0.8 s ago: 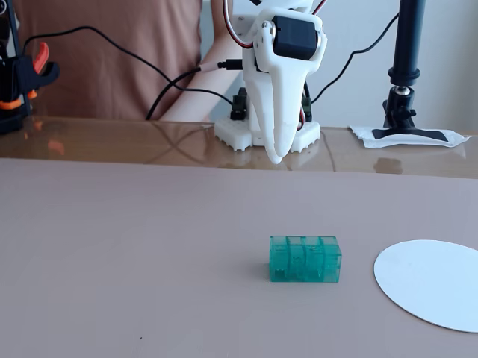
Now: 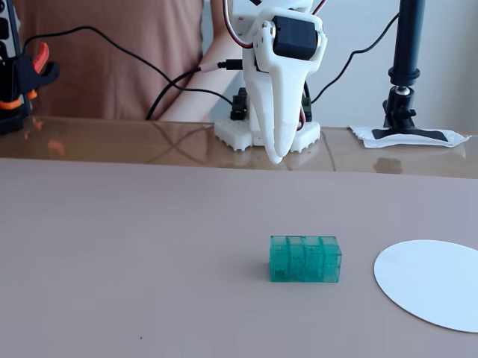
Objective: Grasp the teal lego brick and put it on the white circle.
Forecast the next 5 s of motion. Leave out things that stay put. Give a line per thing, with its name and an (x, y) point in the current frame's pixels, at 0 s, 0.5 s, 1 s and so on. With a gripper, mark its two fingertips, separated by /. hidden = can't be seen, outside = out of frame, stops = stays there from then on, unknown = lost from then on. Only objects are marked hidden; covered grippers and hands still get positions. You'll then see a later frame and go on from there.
teal lego brick: (305, 259) (305, 259) (305, 259) (305, 259) (305, 259) (305, 259) (302, 255) (313, 210) (347, 113) (435, 80) (444, 181)
white robot gripper: (276, 163)/(282, 156) (276, 163)/(282, 156) (276, 163)/(282, 156) (276, 139)/(282, 132) (284, 127)/(290, 120) (287, 163)/(308, 173) (278, 225)/(311, 257) (294, 208)/(315, 233) (323, 114)/(349, 130) (410, 83)/(449, 92) (422, 184)/(462, 201)

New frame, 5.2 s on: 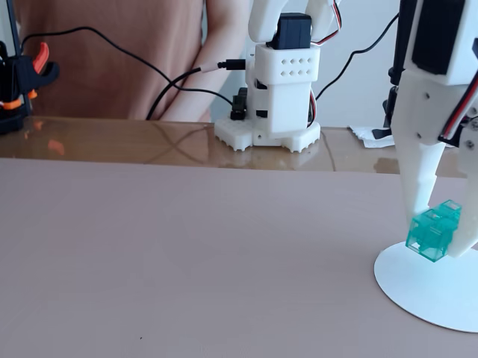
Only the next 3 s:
teal lego brick: (437, 230) (441, 253) stops
white robot gripper: (416, 233)/(453, 255) (418, 232)/(477, 236) (422, 67)/(438, 57) outside (258, 58)/(265, 47) (256, 105)/(262, 95) (254, 152)/(259, 144)

